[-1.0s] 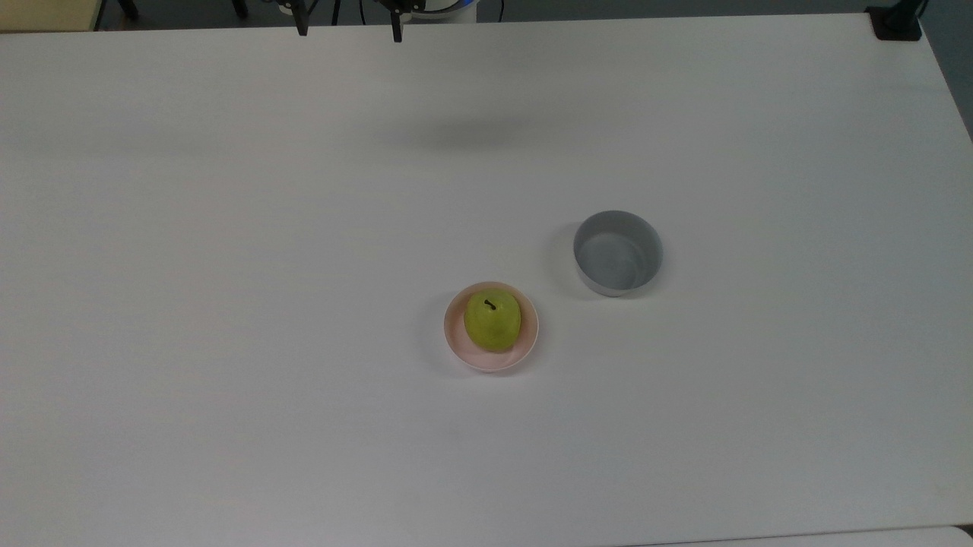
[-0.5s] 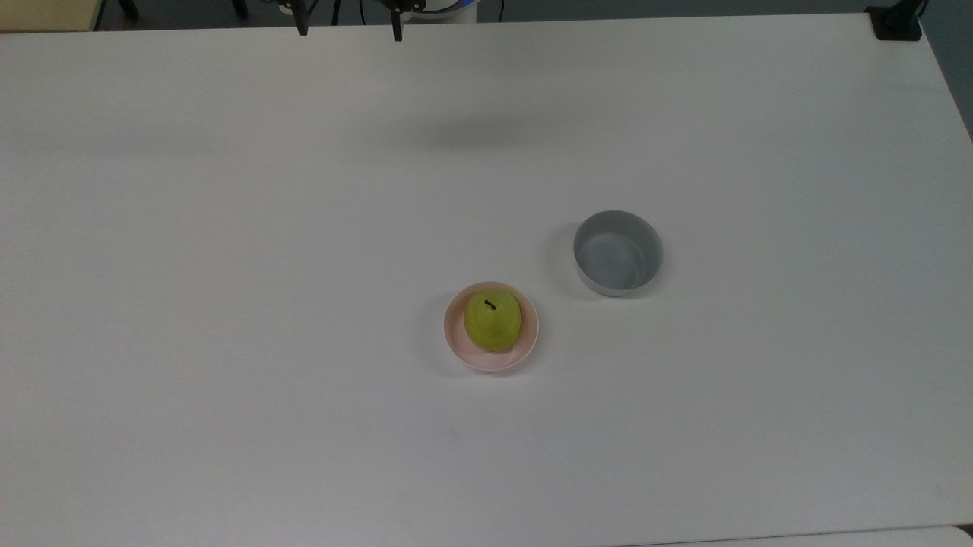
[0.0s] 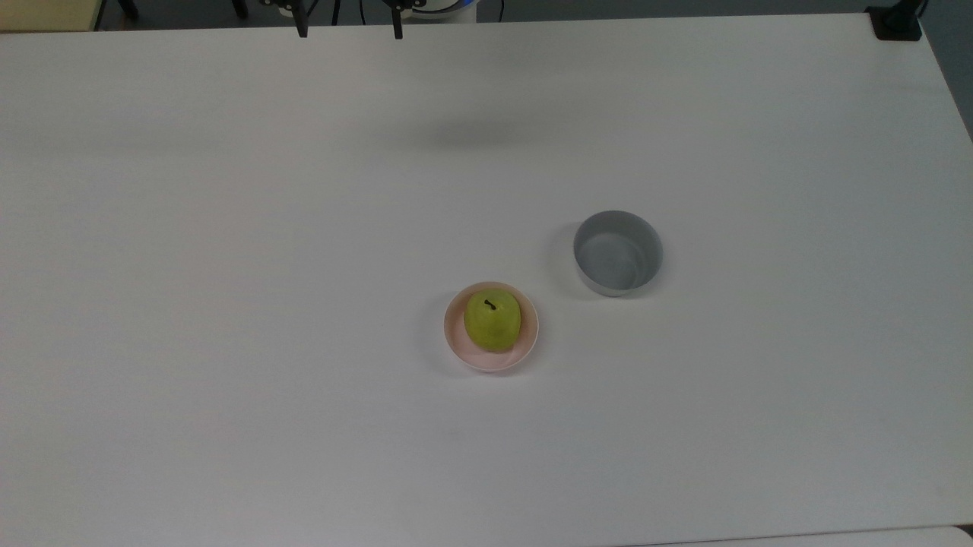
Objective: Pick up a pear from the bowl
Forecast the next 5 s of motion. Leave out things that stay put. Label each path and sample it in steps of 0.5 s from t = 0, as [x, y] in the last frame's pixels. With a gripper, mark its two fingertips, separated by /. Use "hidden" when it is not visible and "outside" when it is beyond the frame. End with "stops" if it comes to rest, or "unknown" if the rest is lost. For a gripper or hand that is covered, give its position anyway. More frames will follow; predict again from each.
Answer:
green pear: [493, 321] [493, 321] [493, 321] [493, 321] [493, 321] [493, 321] [492, 321] [488, 322] [496, 322] [499, 319] [489, 296]
gripper: [306, 31]/[393, 33] [318, 57]/[405, 51] [371, 145]/[453, 135] [409, 231]/[485, 221] [448, 291]/[518, 281] [450, 305]/[519, 296] [452, 322]/[520, 314] [459, 325]/[517, 318] [472, 325]/[524, 319] [473, 325]/[527, 319] [461, 299]/[520, 298]

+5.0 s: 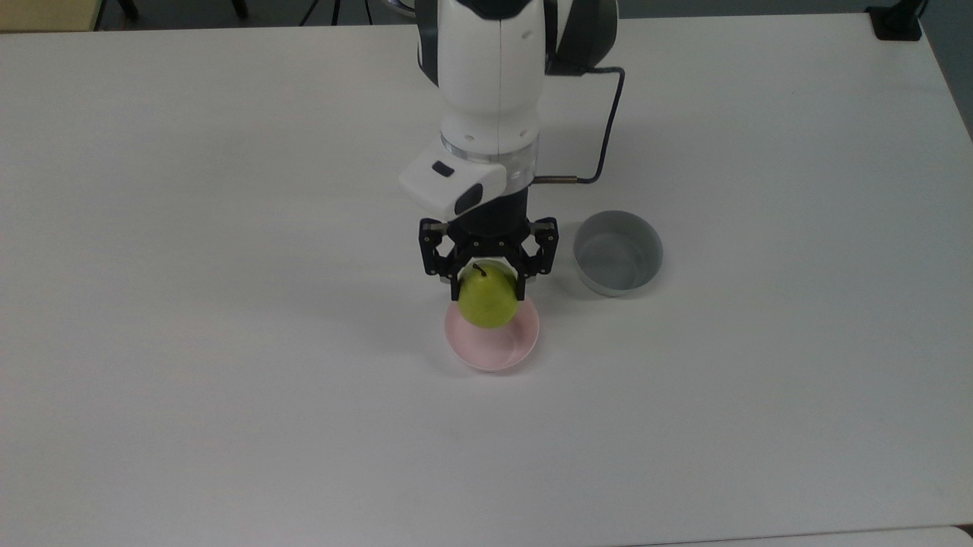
green pear: [488, 295] [437, 292] [348, 294] [297, 315] [305, 351] [314, 373] stops
gripper: [460, 296]/[518, 296] [411, 291]/[472, 294] [320, 291]/[381, 298] [267, 312]/[327, 319] [275, 351]/[332, 358] [289, 373]/[344, 379] [285, 373]/[347, 379] [274, 369]/[344, 377] [260, 334]/[339, 343] [297, 247]/[379, 258] [323, 128]/[409, 135]

